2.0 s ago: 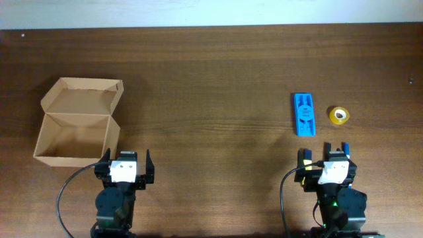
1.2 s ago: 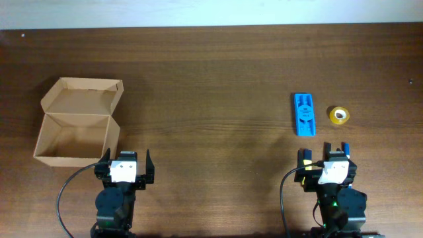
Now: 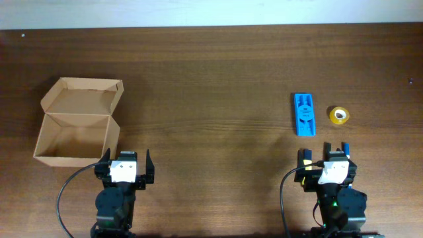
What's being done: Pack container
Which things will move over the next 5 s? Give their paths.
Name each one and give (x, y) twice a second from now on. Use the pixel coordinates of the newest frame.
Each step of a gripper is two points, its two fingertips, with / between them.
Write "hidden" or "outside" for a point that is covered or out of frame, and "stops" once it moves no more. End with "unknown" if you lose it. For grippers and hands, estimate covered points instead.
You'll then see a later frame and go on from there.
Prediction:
open cardboard box: (79, 122) (79, 122) (79, 122) (79, 122) (79, 122) (79, 122) (79, 122) (74, 124) (91, 119) (141, 81) (194, 92)
robot's left gripper: (110, 151)/(146, 151) (110, 151)/(146, 151) (119, 153)/(153, 154) (99, 116)/(136, 112) (99, 104)/(133, 104) (93, 126)/(126, 126) (87, 148)/(118, 143) (110, 150)/(110, 150) (130, 138)/(130, 138) (190, 101)/(190, 101) (236, 127)/(236, 127)

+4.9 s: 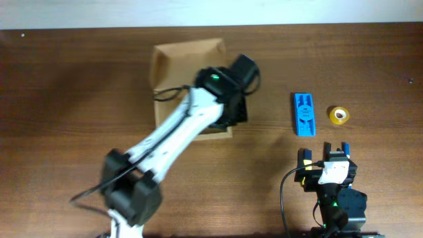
open cardboard box: (192, 91) (205, 100) (213, 106) stops
robot's left gripper: (231, 121)/(231, 121) (244, 130)/(244, 130) (237, 114)/(260, 115) (187, 66)/(219, 69) (61, 61)/(100, 51) (18, 81)/(57, 64) stops
robot's right gripper: (301, 151)/(337, 149) (301, 151)/(337, 149) (301, 151)/(337, 149) (301, 151)/(337, 149) (301, 151)/(337, 149) (303, 150)/(338, 150) (310, 95)/(348, 97) (294, 102)/(323, 104) (293, 110)/(323, 111) (297, 118)/(326, 121) (297, 122)/(319, 124)

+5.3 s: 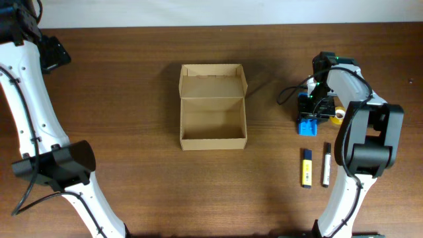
blue rectangular plastic holder: (307, 114) (290, 100) (245, 94) (214, 118) (213, 125) (212, 130) stops
robot's right gripper: (303, 122)/(311, 123) (298, 96)/(308, 96) (232, 112)/(240, 104) (222, 123)/(225, 113) (221, 130)/(222, 120) (221, 137)/(222, 128) (218, 135)/(222, 114) (238, 83)/(241, 77) (351, 94)/(355, 95) (340, 110)/(353, 116) (343, 110)/(357, 116)

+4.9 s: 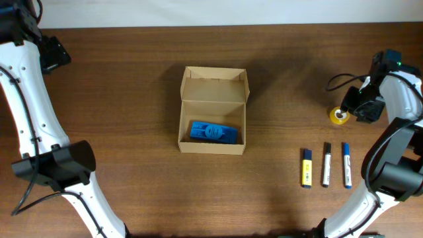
yellow tape roll: (339, 116) (339, 116) (338, 117) (332, 118) (315, 67) (270, 90) (241, 111) (213, 132) stops
robot's right gripper: (343, 112)/(356, 118) (339, 113)/(352, 120) (339, 119)/(345, 122) (336, 120)/(336, 120) (317, 65)/(317, 65) (230, 104)/(230, 104) (215, 119)/(215, 119) (213, 128)/(215, 120) (214, 116)/(222, 98) (241, 101)/(257, 80) (308, 118)/(331, 114)

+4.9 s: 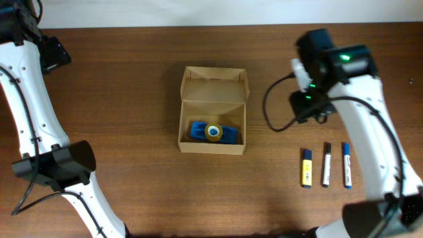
yellow highlighter with dark cap: (307, 169) (307, 169) (306, 169) (305, 169) (304, 169) (296, 145) (282, 105) (262, 88) (232, 107) (213, 120) (213, 120)
robot's right gripper: (300, 115)/(322, 108) (303, 151)/(329, 151) (293, 157)/(316, 161) (290, 160)/(312, 164) (298, 167)/(311, 170) (300, 164)/(301, 165) (307, 86)/(309, 86) (239, 94)/(240, 92) (217, 117)/(218, 116) (212, 122)/(212, 121) (212, 127)/(212, 114)

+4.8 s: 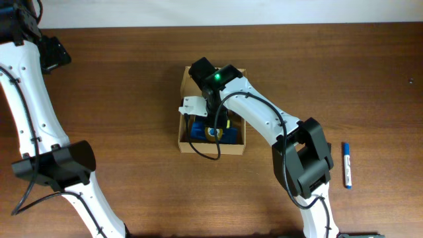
white marker with black cap: (327, 165) (327, 165) (327, 165) (327, 165) (327, 165) (327, 165) (325, 165) (325, 165) (322, 148) (298, 100) (251, 58)
robot's right gripper: (212, 125)/(212, 117) (213, 123)/(215, 111) (287, 65)/(306, 53) (313, 135)/(330, 134) (316, 155)/(333, 158) (312, 156)/(329, 161) (319, 160)/(332, 164) (320, 170)/(330, 173) (320, 167)/(321, 167) (304, 92)/(304, 92) (222, 90)/(222, 90)

